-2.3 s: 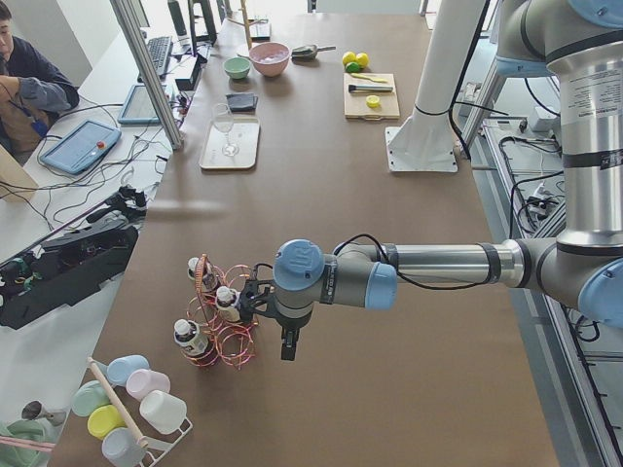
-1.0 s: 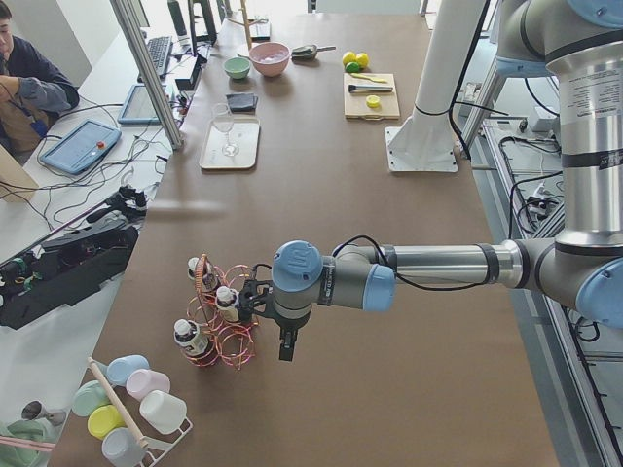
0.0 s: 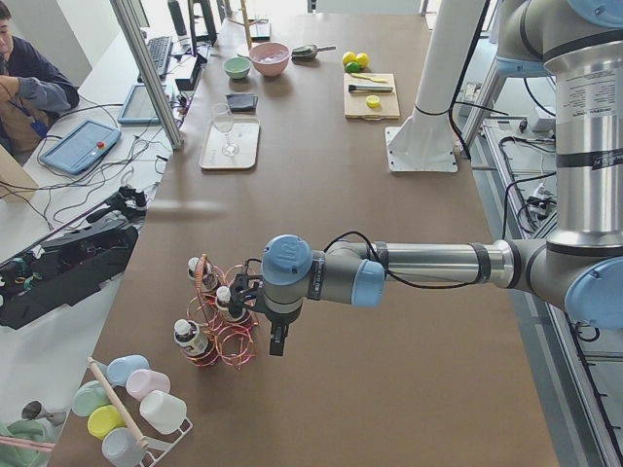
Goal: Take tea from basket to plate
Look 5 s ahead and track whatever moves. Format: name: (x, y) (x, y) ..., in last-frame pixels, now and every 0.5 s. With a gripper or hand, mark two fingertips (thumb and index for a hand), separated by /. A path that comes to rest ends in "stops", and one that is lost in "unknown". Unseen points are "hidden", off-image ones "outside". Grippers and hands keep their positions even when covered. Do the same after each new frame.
robot's left gripper: (277, 347)/(284, 311) (266, 330)/(273, 294) (242, 303)/(254, 269) (228, 304)/(256, 277) (217, 300)/(253, 287) (186, 276)/(228, 271) (162, 269)/(203, 265) (175, 276)/(215, 272) (183, 282)/(222, 278) (186, 282)/(223, 278) (201, 282)/(217, 280)

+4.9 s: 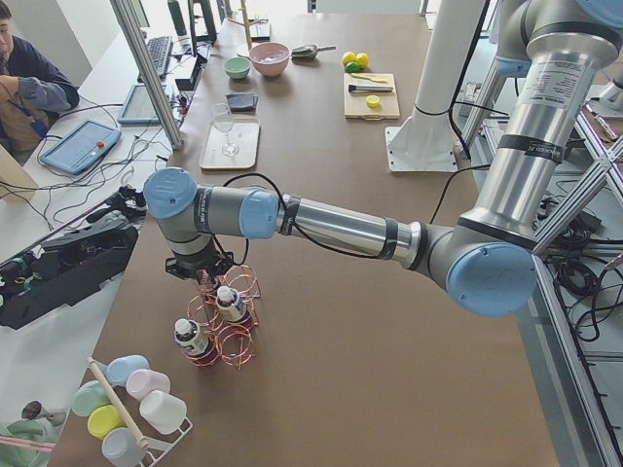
copper wire basket: (224, 317) (240, 312) (249, 276) (255, 242) (248, 231) (266, 200) (289, 165) (304, 149) (315, 140) (322, 135) (320, 135)
tea bottle: (207, 279) (220, 279) (229, 245) (235, 213) (231, 204) (252, 176) (277, 143) (292, 130) (304, 123) (310, 119) (308, 119)
tea bottle: (195, 342) (212, 337) (221, 301) (228, 267) (224, 253) (244, 219) (269, 180) (285, 164) (299, 156) (306, 151) (305, 150)
tea bottle: (234, 308) (249, 299) (258, 266) (265, 235) (262, 227) (278, 197) (299, 162) (313, 147) (324, 138) (330, 132) (329, 132)
person's hand: (2, 80)/(1, 90) (2, 80)/(1, 90) (2, 80)/(1, 90) (2, 81)/(1, 91) (2, 81)/(1, 91) (2, 99)/(1, 110) (2, 122)/(2, 133) (6, 134)/(8, 144) (12, 142)/(16, 151) (16, 147)/(21, 155) (16, 146)/(21, 154)
robot's left gripper: (199, 282)/(218, 280) (204, 272)/(214, 271) (213, 238)/(223, 237) (221, 196)/(231, 196) (229, 177)/(238, 177) (252, 152)/(260, 152) (279, 117)/(286, 117) (297, 100)/(303, 100) (308, 94)/(315, 94) stops
robot's right gripper: (314, 10)/(314, 3) (314, 10)/(314, 3) (314, 10)/(314, 3) (314, 13)/(314, 6) (315, 15)/(314, 7) (315, 15)/(314, 7) (309, 13)/(308, 6) (292, 20)/(288, 13) (282, 37)/(276, 33) (270, 59)/(262, 54) (281, 76)/(271, 71)

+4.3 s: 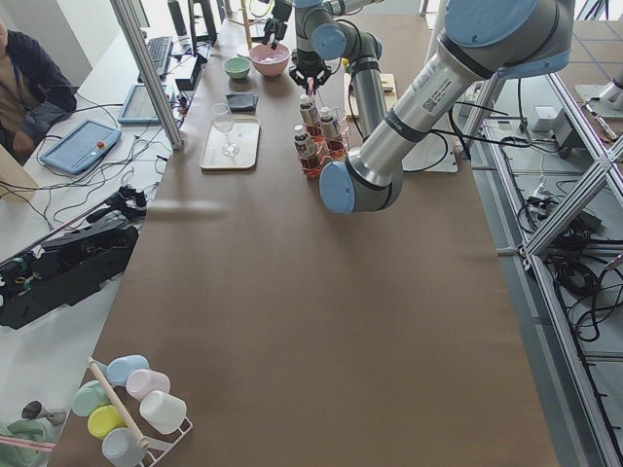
robot's right gripper: (273, 48)/(265, 43) (276, 75)/(267, 70) (286, 76)/(275, 70) (296, 84)/(286, 76) (299, 93)/(289, 83) (305, 98)/(294, 88) (307, 101)/(297, 90) (308, 103)/(298, 93) (304, 103)/(296, 94) stops

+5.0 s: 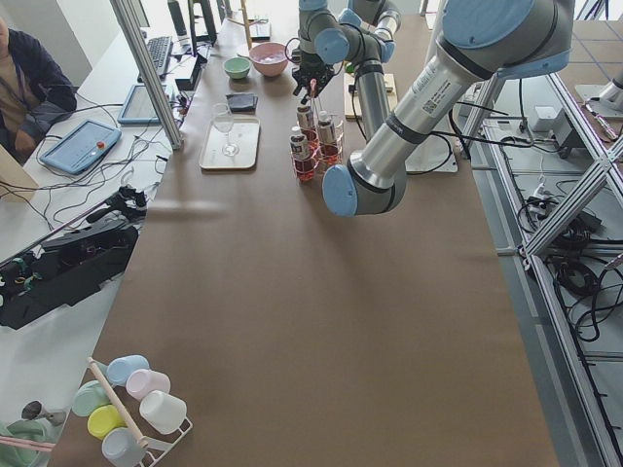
copper wire basket: (317, 138) (317, 139) (317, 139) (316, 138) (314, 136) (312, 133) (304, 133) (285, 139) (266, 170) (247, 202) (227, 231)
tea bottle: (306, 123) (306, 123) (307, 123) (299, 105) (289, 85) (277, 63) (262, 51) (239, 66) (233, 82) (227, 97) (227, 104)
tea bottle: (301, 154) (301, 154) (302, 155) (303, 155) (303, 154) (298, 150) (289, 150) (270, 157) (247, 191) (223, 226) (200, 254)
tea bottle: (327, 137) (327, 138) (326, 138) (325, 136) (323, 134) (321, 131) (314, 131) (294, 135) (274, 167) (255, 199) (236, 227)
robot's left gripper: (310, 95)/(316, 95) (309, 96)/(316, 96) (309, 96)/(316, 96) (309, 96)/(316, 96) (309, 97)/(315, 97) (309, 96)/(315, 96) (300, 94)/(306, 94) (277, 98)/(283, 98) (251, 124)/(259, 123) (225, 160)/(233, 160) (199, 195)/(207, 195)
robot's right gripper: (303, 104)/(295, 96) (305, 106)/(298, 98) (302, 104)/(299, 100) (298, 87)/(294, 83) (286, 52)/(283, 49) (271, 19)/(269, 17) (259, 22)/(257, 19) (234, 40)/(233, 37) (221, 66)/(221, 63) (222, 81)/(221, 77) (222, 86)/(222, 82)

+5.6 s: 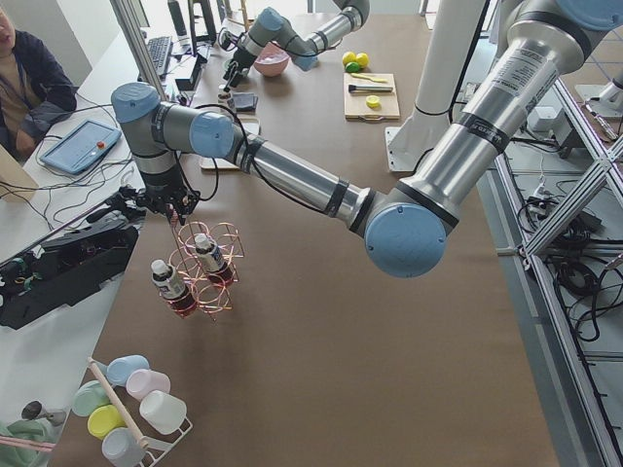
person's hand: (17, 147)/(22, 155) (15, 147)/(21, 155) (14, 148)/(20, 155) (11, 138)/(16, 146) (5, 113)/(7, 122) (1, 95)/(1, 103) (1, 89)/(1, 98) (1, 84)/(1, 93) stops
robot's left gripper: (175, 222)/(184, 223) (166, 236)/(175, 237) (166, 236)/(174, 237) (166, 237)/(175, 238) (168, 238)/(176, 238) (169, 238)/(177, 238) (170, 237)/(179, 238) (173, 238)/(182, 238) (166, 237)/(192, 238) (168, 252)/(206, 246) (201, 294)/(233, 271)
robot's right gripper: (225, 89)/(224, 79) (226, 85)/(225, 73) (239, 48)/(240, 35) (261, 18)/(261, 2) (289, 14)/(285, 1) (310, 23)/(307, 14) (319, 17)/(317, 9) (321, 9)/(321, 1) stops

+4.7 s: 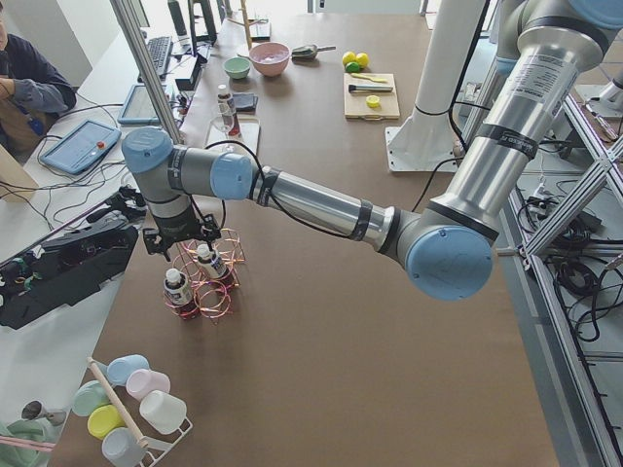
robot's left gripper: (180, 270)/(217, 257) (212, 302)/(242, 278) (229, 317)/(254, 288) (256, 338)/(266, 302) (263, 340)/(267, 304) (262, 338)/(266, 302) (263, 332)/(267, 296) (261, 321)/(265, 286) (267, 326)/(271, 291) (272, 334)/(277, 298) (273, 334)/(277, 299)

